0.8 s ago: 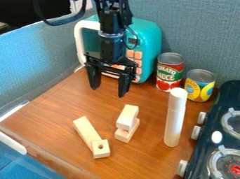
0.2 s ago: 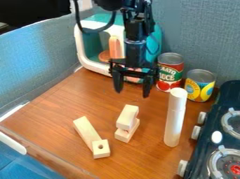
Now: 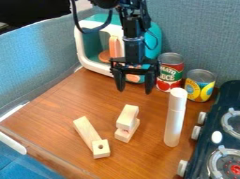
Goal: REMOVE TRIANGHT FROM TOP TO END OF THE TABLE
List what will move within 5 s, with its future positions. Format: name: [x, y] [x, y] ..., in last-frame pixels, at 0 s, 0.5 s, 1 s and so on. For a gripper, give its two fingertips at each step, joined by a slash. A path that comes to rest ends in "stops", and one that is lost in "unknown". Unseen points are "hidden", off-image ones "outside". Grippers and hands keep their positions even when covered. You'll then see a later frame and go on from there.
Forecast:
rectangular wooden block: [127, 117] [127, 117] [128, 118] [129, 118] [119, 106] [106, 95] [93, 104] [93, 107] [92, 110] [85, 110] [68, 115]
black robot gripper: [121, 92]/[148, 94] [117, 105]/[144, 108] [116, 118]/[144, 121] [118, 124]/[139, 127] [109, 112]/[127, 115] [96, 101]/[115, 103] [83, 110]/[101, 111] [84, 114]/[101, 114] [84, 117]/[101, 117] [77, 118]/[95, 117] [60, 124]/[78, 122]

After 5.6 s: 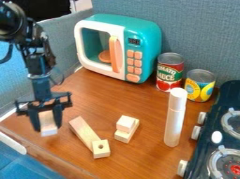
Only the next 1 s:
rectangular wooden block: [48, 122] [46, 129] [46, 134]
black robot gripper: [38, 132]/[58, 128] [37, 138]/[57, 134] [36, 144]/[58, 138]

